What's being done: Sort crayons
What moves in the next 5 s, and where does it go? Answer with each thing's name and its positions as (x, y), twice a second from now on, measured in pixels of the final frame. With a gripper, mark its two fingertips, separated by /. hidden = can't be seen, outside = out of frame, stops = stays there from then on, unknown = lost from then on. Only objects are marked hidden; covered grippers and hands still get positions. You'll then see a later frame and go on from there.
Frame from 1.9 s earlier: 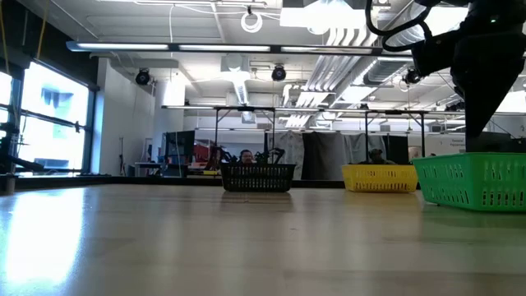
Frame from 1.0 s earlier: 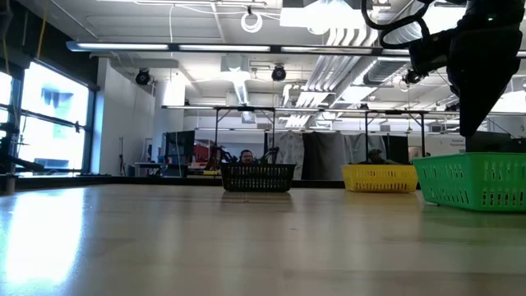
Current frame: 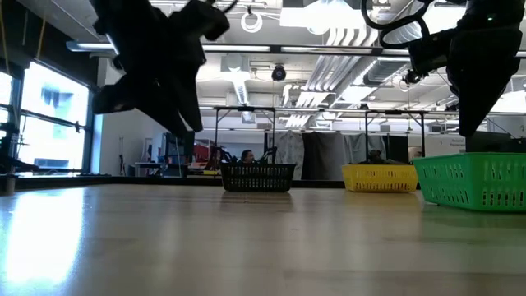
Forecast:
robot's left gripper: (189, 137)/(199, 131) (207, 151)/(216, 146) (208, 156)/(217, 152) (156, 167)/(163, 167) (38, 155)/(50, 157) outside outside outside outside outside outside

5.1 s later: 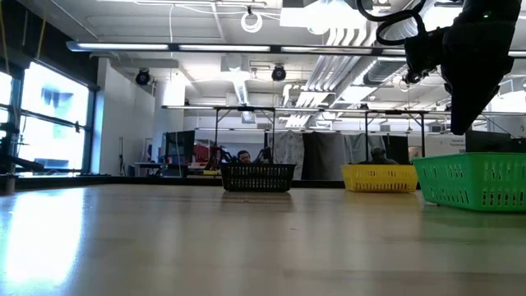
dark crayon: hidden hidden hidden hidden hidden (17, 201) (49, 197) (78, 195) (81, 195) (84, 194) (123, 181)
robot's left gripper: outside outside outside outside outside outside (63, 171)/(53, 170) (88, 189)/(81, 189) (92, 197)/(86, 197) (96, 196)/(93, 196) (100, 188)/(100, 188)

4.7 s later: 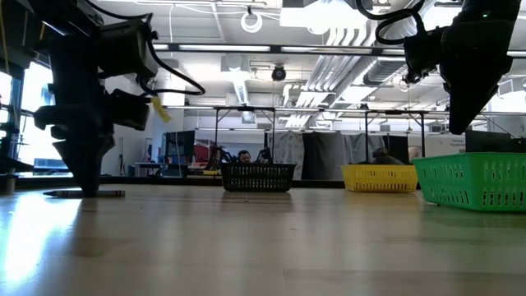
dark crayon: (85, 194) (148, 172) (211, 149) (262, 135) (266, 151) hidden hidden hidden hidden hidden hidden
robot's left gripper: (93, 196)/(93, 196) (139, 155)/(139, 155) (251, 66)/(251, 66) (271, 135)/(271, 135) (273, 140)/(276, 139) (272, 110)/(276, 108) (211, 24)/(213, 19) (155, 36)/(156, 29) (135, 56)/(135, 49) (128, 86)/(129, 79) (145, 84)/(144, 75)
robot's right gripper: (453, 131)/(455, 134) (453, 131)/(454, 134) (449, 131)/(444, 133) (453, 134)/(443, 134) (426, 133)/(423, 134) (401, 128)/(404, 130) (399, 127)/(403, 131) (374, 97)/(375, 101) (401, 44)/(402, 52) (428, 21)/(428, 30) (446, 15)/(445, 25)

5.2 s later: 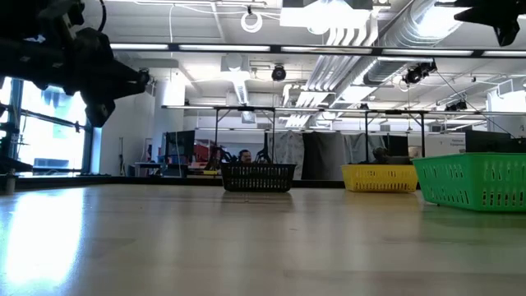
robot's left gripper: (145, 88)/(142, 79) (144, 96)/(141, 88) (141, 105)/(139, 97) (135, 120)/(133, 113) (136, 120)/(133, 114) (137, 107)/(134, 100) (135, 67)/(131, 59) stops
robot's right gripper: (454, 9)/(452, 19) (443, 31)/(442, 41) (406, 52)/(404, 63) (402, 65)/(399, 76) (401, 80)/(399, 90) (401, 79)/(400, 90) (401, 79)/(400, 90) (405, 75)/(402, 87) stops

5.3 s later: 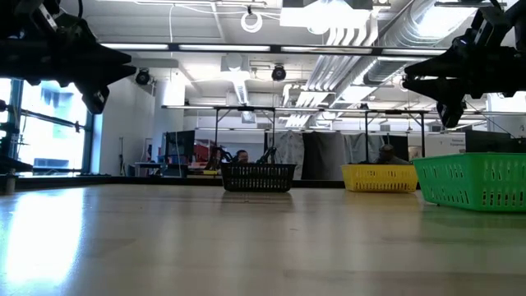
robot's left gripper: (135, 69)/(131, 61) (144, 69)/(142, 62) stops

